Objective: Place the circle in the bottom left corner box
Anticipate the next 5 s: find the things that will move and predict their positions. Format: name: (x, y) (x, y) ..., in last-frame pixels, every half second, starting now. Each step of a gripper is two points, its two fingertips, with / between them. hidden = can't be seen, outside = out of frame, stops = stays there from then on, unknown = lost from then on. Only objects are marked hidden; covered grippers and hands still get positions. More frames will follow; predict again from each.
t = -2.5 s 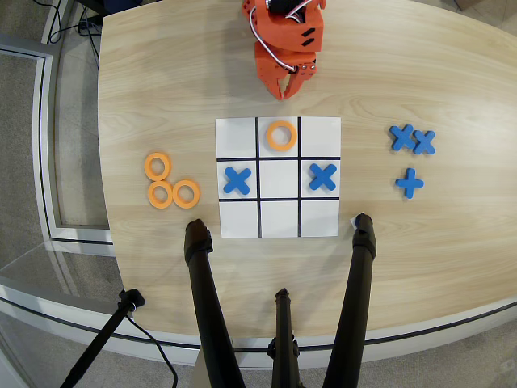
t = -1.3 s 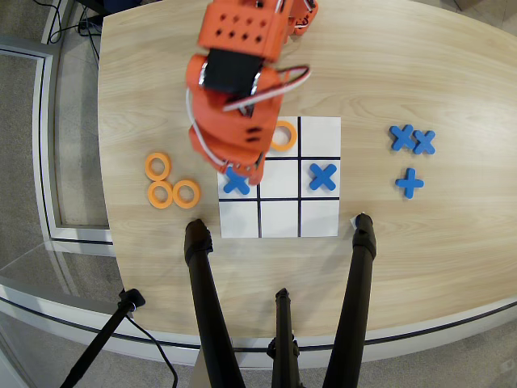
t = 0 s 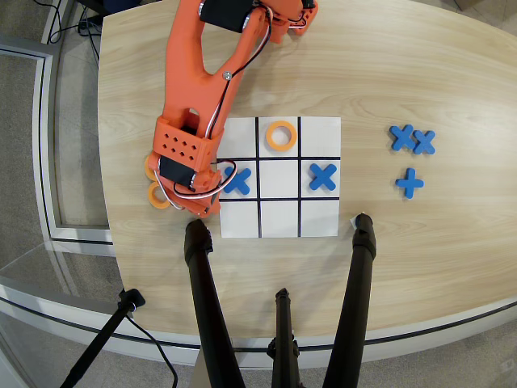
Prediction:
gripper: (193, 200)/(213, 212) (192, 200)/(212, 212) (189, 193)/(209, 204) (194, 182)/(215, 193) (190, 166)/(210, 177) (184, 140)/(205, 149) (159, 127)/(175, 133) (152, 120)/(155, 121) (238, 127)/(243, 128) (362, 114)/(366, 114) (341, 132)/(345, 132)

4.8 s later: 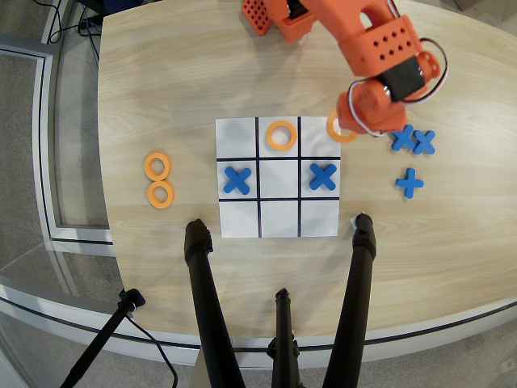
orange ring: (343, 126) (333, 129) (322, 132) (318, 133) stops
gripper: (353, 126)/(357, 126) (326, 130)/(330, 130) (326, 130)/(330, 130) (328, 133)/(331, 133) (329, 134)/(342, 134) (338, 142)/(359, 140) (292, 100)/(310, 98) (271, 99)/(272, 99) (213, 66)/(213, 66) (198, 17)/(198, 17) (198, 17)/(198, 17)

